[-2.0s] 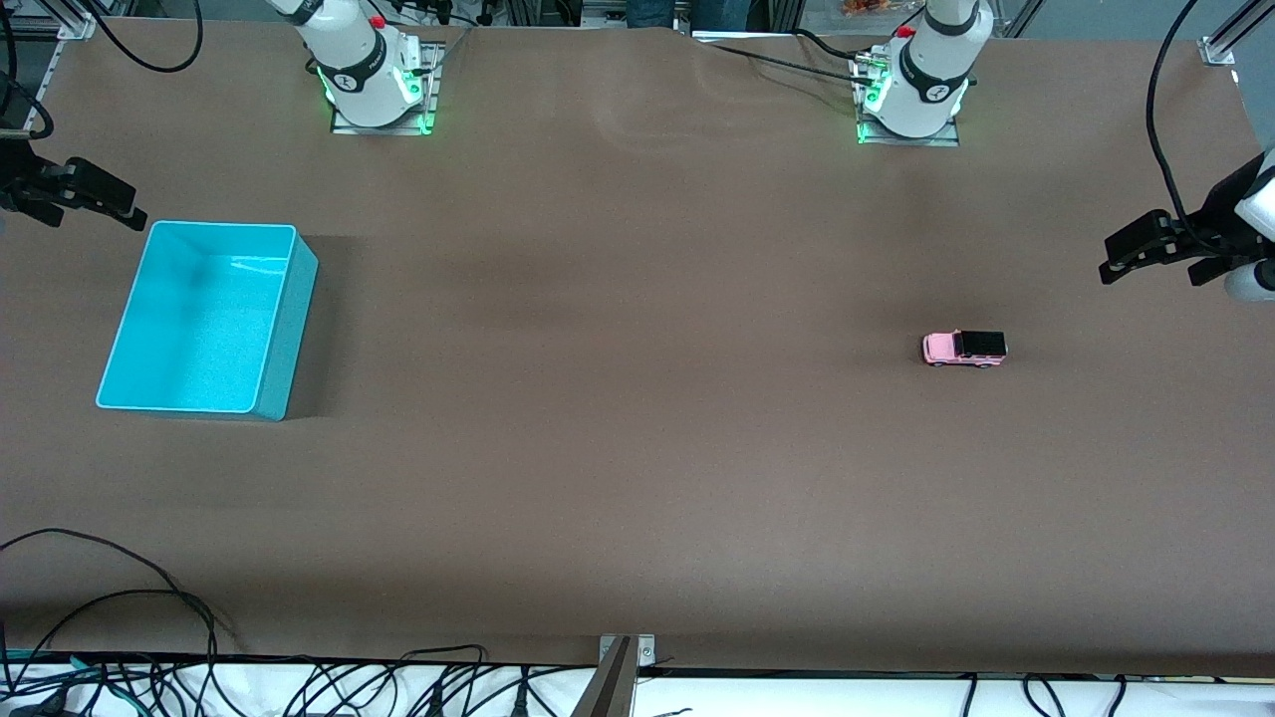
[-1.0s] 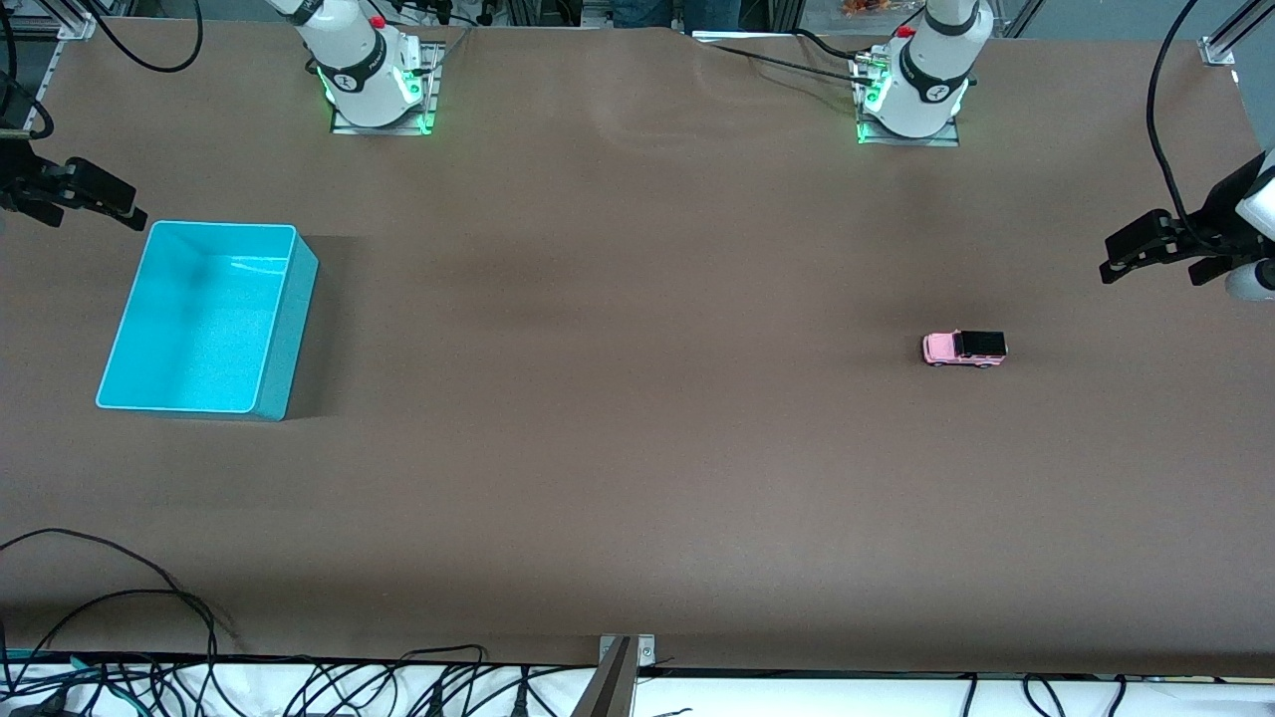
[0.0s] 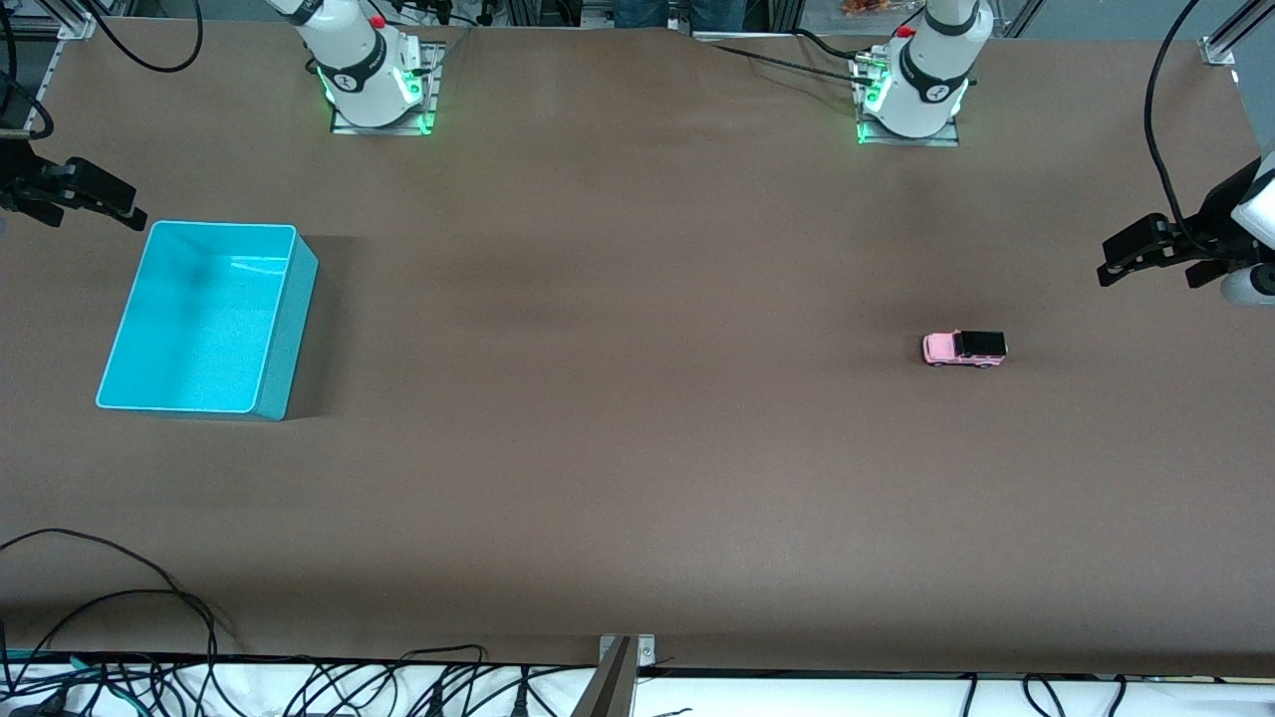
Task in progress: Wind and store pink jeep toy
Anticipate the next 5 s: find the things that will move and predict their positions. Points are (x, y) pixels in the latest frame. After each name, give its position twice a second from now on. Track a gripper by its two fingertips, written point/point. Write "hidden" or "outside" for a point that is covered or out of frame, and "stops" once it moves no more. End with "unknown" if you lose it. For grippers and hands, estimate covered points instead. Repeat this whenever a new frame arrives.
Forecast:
robot's left gripper: (1104, 278)/(1186, 279) (1104, 282)/(1186, 283) (1105, 282)/(1186, 283) (1105, 282)/(1186, 283) (1105, 282)/(1186, 283) (1103, 286)/(1183, 285) (1104, 288)/(1183, 285) (1111, 301)/(1182, 280) (1105, 328)/(1149, 276) (1073, 330)/(1092, 266) (1035, 354)/(1032, 294)

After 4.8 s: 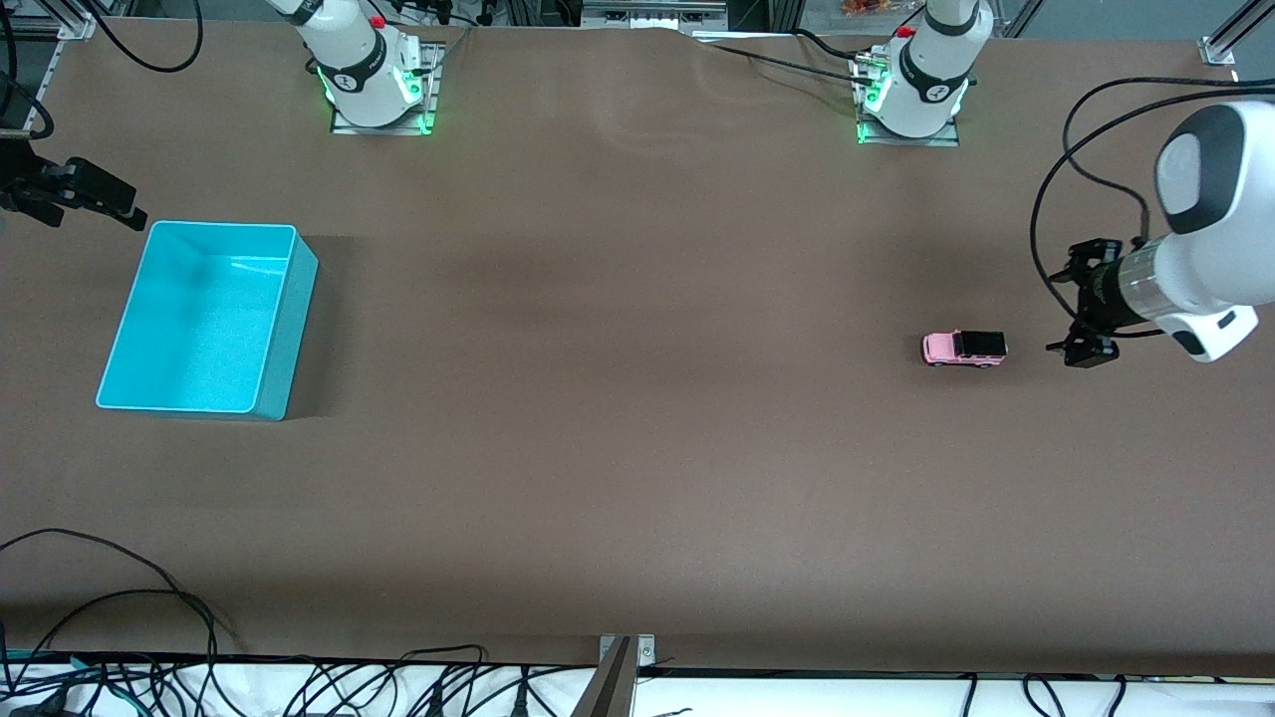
pink toy jeep with black roof: (964, 349) (964, 349) (964, 349) (964, 349) (964, 349) (966, 352) (980, 354) (1000, 355) (1028, 357) (1052, 358) (1051, 356)
robot's left gripper: (1051, 347)/(1053, 283) (1018, 362)/(1011, 306) (1000, 367)/(995, 315) (985, 377)/(980, 329) (976, 373)/(973, 327) (972, 363)/(970, 339) (975, 363)/(974, 339) (1012, 365)/(1010, 341) (1035, 367)/(1034, 343) (1065, 369)/(1064, 346) (1063, 373)/(1062, 337)

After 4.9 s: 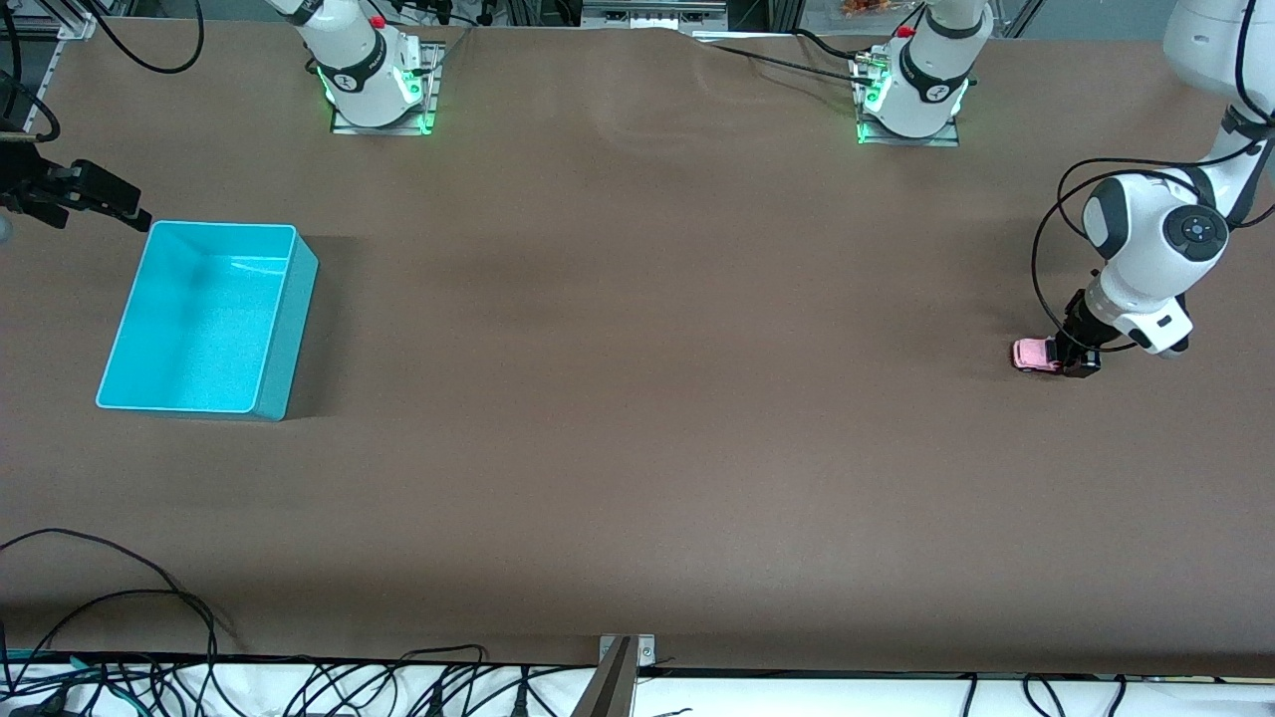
pink toy jeep with black roof: (1054, 356) (1040, 354) (1008, 351) (954, 345) (893, 338) (834, 331) (782, 324) (741, 320) (716, 317) stops
robot's left gripper: (1061, 371)/(1061, 339) (1108, 384)/(1104, 337) (1155, 391)/(1160, 339) (1196, 397)/(1232, 351) (1185, 392)/(1249, 362) (1137, 348)/(1220, 337) (1140, 338)/(1225, 342) stops

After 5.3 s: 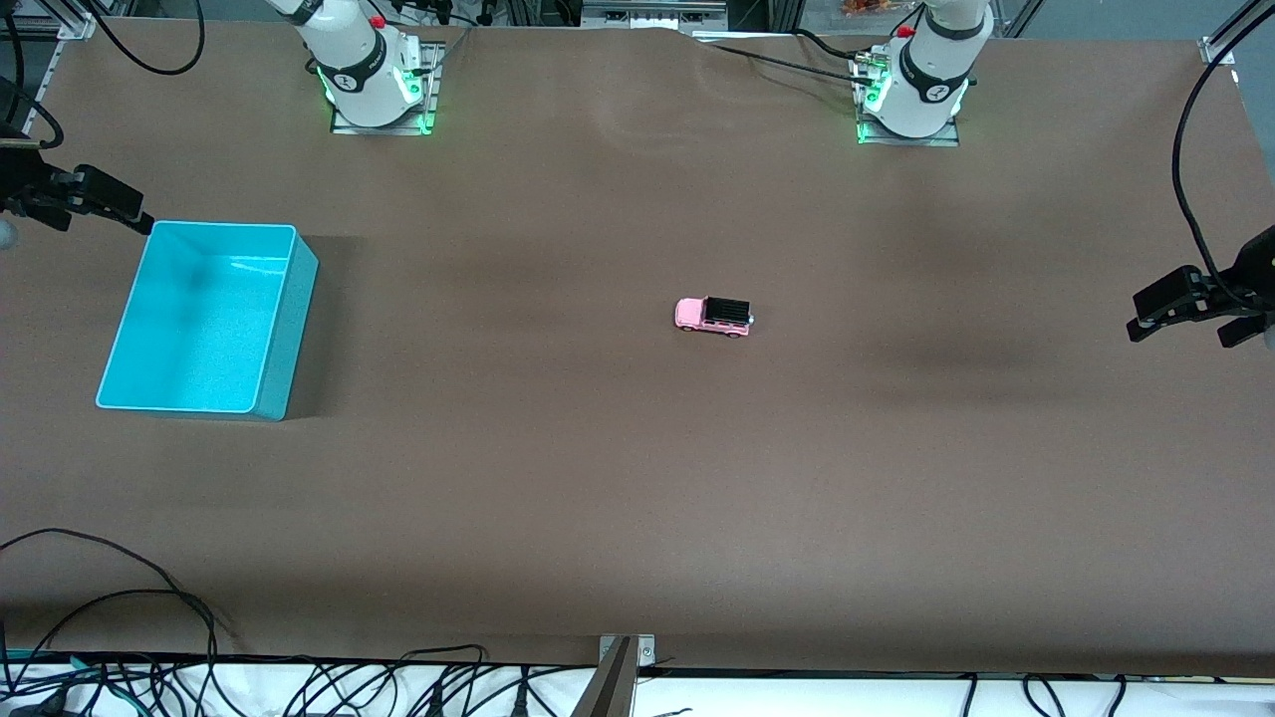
robot's right gripper: (70, 224)/(146, 227) (95, 239)/(168, 242) (113, 249)/(184, 252) (184, 294)/(250, 297) (245, 286)/(303, 298) (299, 286)/(351, 306) (424, 287)/(472, 319) (530, 272)/(567, 314) (600, 278)/(622, 328) (657, 288)/(663, 342) (703, 278)/(701, 330)

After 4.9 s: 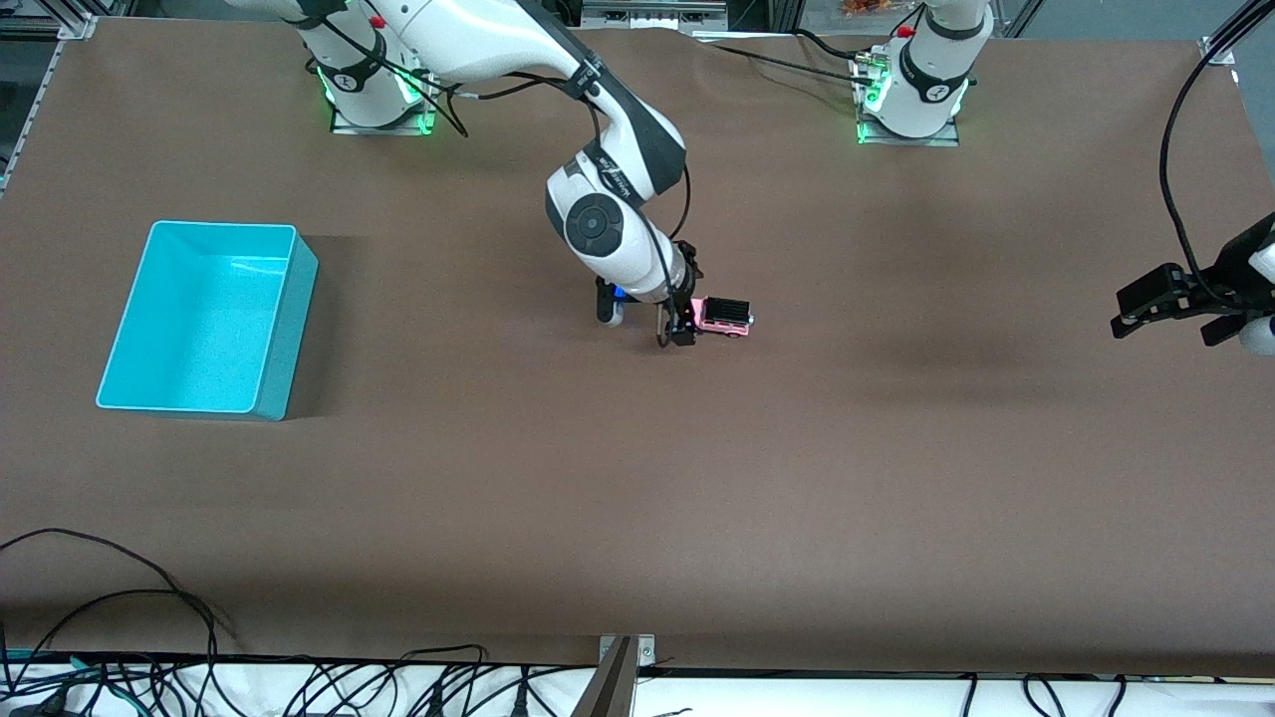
pink toy jeep with black roof: (713, 317) (713, 317) (713, 317) (713, 317) (711, 319) (683, 345) (674, 344) (637, 356) (559, 388) (486, 401) (448, 398)
robot's right gripper: (697, 280)/(696, 332) (705, 289)/(700, 339) (724, 289)/(720, 338) (726, 282)/(724, 329) (715, 307)/(714, 337) (689, 334)/(687, 361) (683, 332)/(681, 360) (646, 342)/(646, 372) (558, 377)/(554, 410) (497, 388)/(491, 422) (429, 365)/(426, 400)

